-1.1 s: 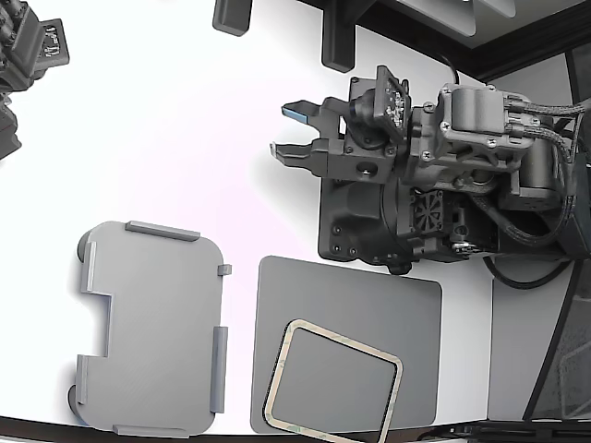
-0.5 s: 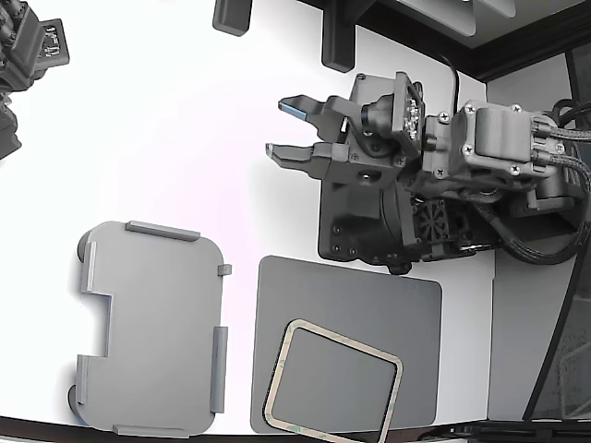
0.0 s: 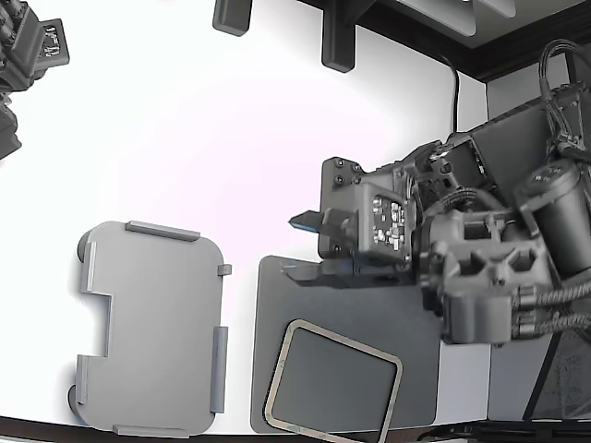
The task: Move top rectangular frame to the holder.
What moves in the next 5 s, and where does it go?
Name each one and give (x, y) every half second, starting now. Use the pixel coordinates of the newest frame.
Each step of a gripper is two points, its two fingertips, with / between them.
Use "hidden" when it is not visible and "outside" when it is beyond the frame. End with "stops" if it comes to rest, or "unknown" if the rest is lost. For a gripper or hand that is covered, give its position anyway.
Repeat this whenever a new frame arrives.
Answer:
beige-edged rectangular frame: (334, 388) (334, 388) (334, 388) (334, 388) (334, 388) (334, 388) (331, 398) (329, 408) (301, 406) (235, 384) (180, 354)
black robot gripper: (289, 221)/(281, 269) (322, 317)/(316, 349) (329, 336)/(322, 359) (326, 336)/(320, 354) (324, 336)/(319, 349) (322, 336)/(319, 344) (323, 340)/(319, 349) (324, 344)/(320, 353) (310, 342)/(305, 349) (271, 328)/(267, 332) (229, 312)/(225, 313)

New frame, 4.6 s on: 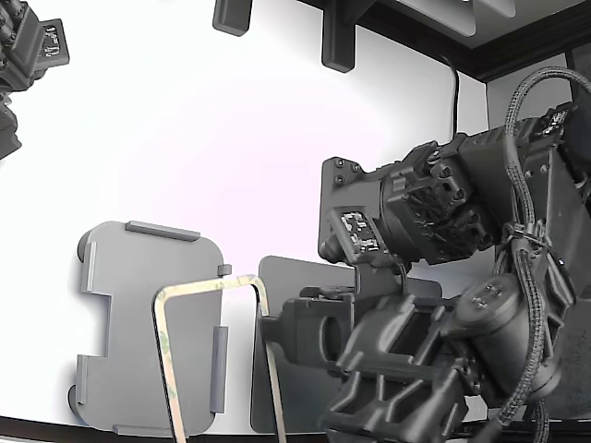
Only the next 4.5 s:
beige-edged rectangular frame: (222, 379) (169, 348) (156, 337) (156, 333) (158, 330) (154, 329) stops
black robot gripper: (263, 326)/(260, 329) (220, 309)/(216, 309) (208, 301)/(205, 301) (207, 297)/(203, 296) (209, 295)/(205, 293) (205, 295)/(201, 293) (208, 297)/(203, 293) (212, 273)/(197, 272) (236, 166)/(212, 183) (271, 93)/(253, 130)

